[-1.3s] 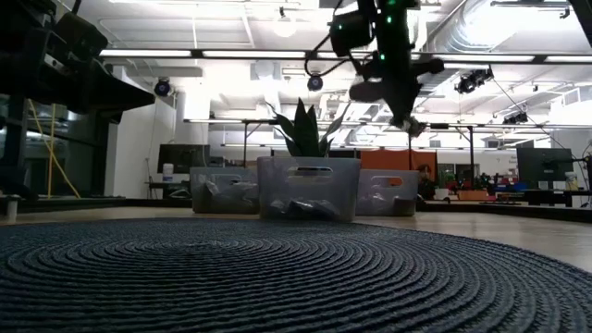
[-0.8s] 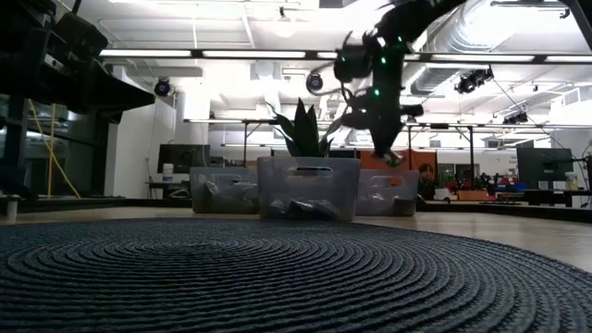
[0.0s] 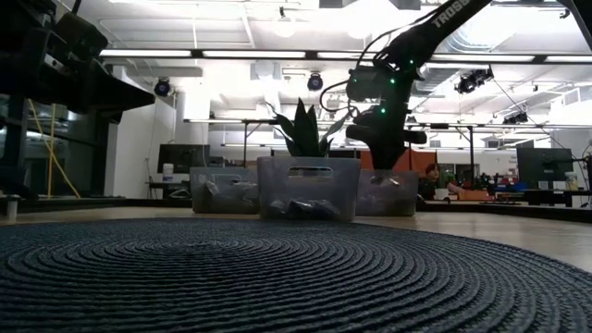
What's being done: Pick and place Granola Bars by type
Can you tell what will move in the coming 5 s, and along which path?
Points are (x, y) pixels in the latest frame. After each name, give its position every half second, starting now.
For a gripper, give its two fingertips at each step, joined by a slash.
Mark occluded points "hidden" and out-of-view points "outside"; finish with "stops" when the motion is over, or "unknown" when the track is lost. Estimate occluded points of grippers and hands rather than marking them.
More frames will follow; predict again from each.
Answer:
right gripper: (379, 180)/(387, 179) (376, 160)/(388, 162) (371, 72)/(382, 79) outside outside outside outside (453, 39)/(458, 33) (450, 68)/(451, 64) (450, 99)/(451, 96) (451, 108)/(452, 105)

